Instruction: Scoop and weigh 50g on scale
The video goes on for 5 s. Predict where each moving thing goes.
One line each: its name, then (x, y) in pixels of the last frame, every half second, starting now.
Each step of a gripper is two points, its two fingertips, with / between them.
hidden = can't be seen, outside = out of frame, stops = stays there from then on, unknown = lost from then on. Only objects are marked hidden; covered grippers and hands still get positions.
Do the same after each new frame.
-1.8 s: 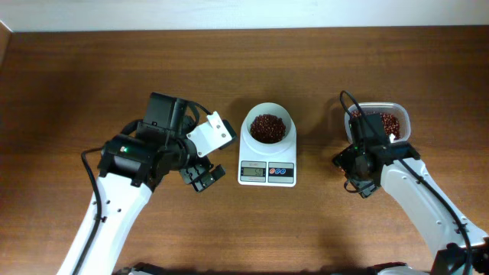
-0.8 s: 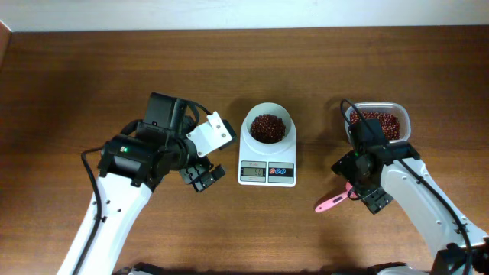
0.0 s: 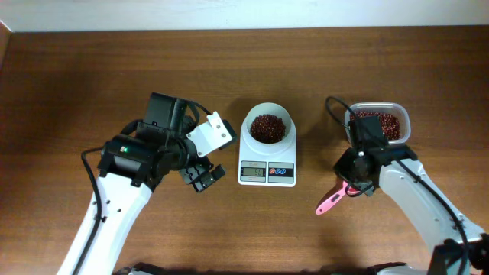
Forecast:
pink measuring scoop: (339, 194) (338, 193) (338, 193) (341, 189) (341, 189) (350, 183) (364, 177) stops
robot's right gripper: (346, 174)/(350, 177) (353, 181)/(353, 181) (356, 184)/(356, 184) (353, 173)/(353, 173) (352, 173)/(352, 173) (357, 160)/(357, 160) (352, 167)/(352, 167) (362, 144)/(362, 144) (352, 147)/(380, 149) (358, 148)/(395, 154) (368, 157)/(415, 165)

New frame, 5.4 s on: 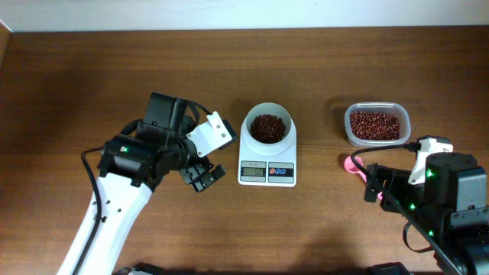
robot's right gripper: (368, 169)/(415, 176) (368, 169)/(415, 176) (375, 175)/(423, 182) (362, 197)/(406, 203) (352, 205)/(392, 211) (354, 204)/(393, 211) (376, 179)/(417, 189) (383, 163)/(423, 171) (375, 157)/(413, 164) (377, 161)/(415, 170) (371, 163)/(414, 168)

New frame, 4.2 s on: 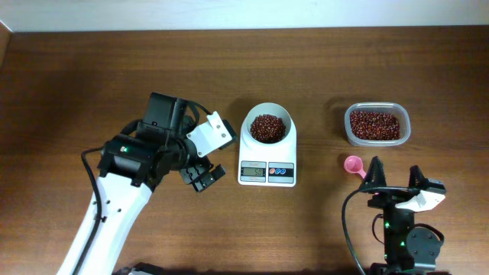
robot's left gripper: (202, 136)/(223, 171) (202, 136)/(223, 171) (202, 136)/(223, 171) (202, 136)/(223, 171) (202, 136)/(224, 171) (202, 136)/(224, 171) (202, 136)/(224, 171) (139, 108)/(180, 120) (103, 148)/(158, 158) (112, 158)/(164, 167) (111, 166)/(159, 166)
robot's right gripper: (377, 158)/(413, 166) (375, 162)/(415, 170) (370, 164)/(413, 167) (362, 165)/(404, 165) stops

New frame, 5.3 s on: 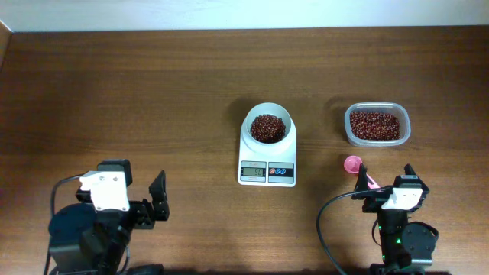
robot's left gripper: (115, 172)/(163, 172) (116, 184)/(166, 190) (122, 185)/(171, 192) (139, 162)/(182, 168) (132, 167)/(174, 168) (140, 166)/(181, 169) stops

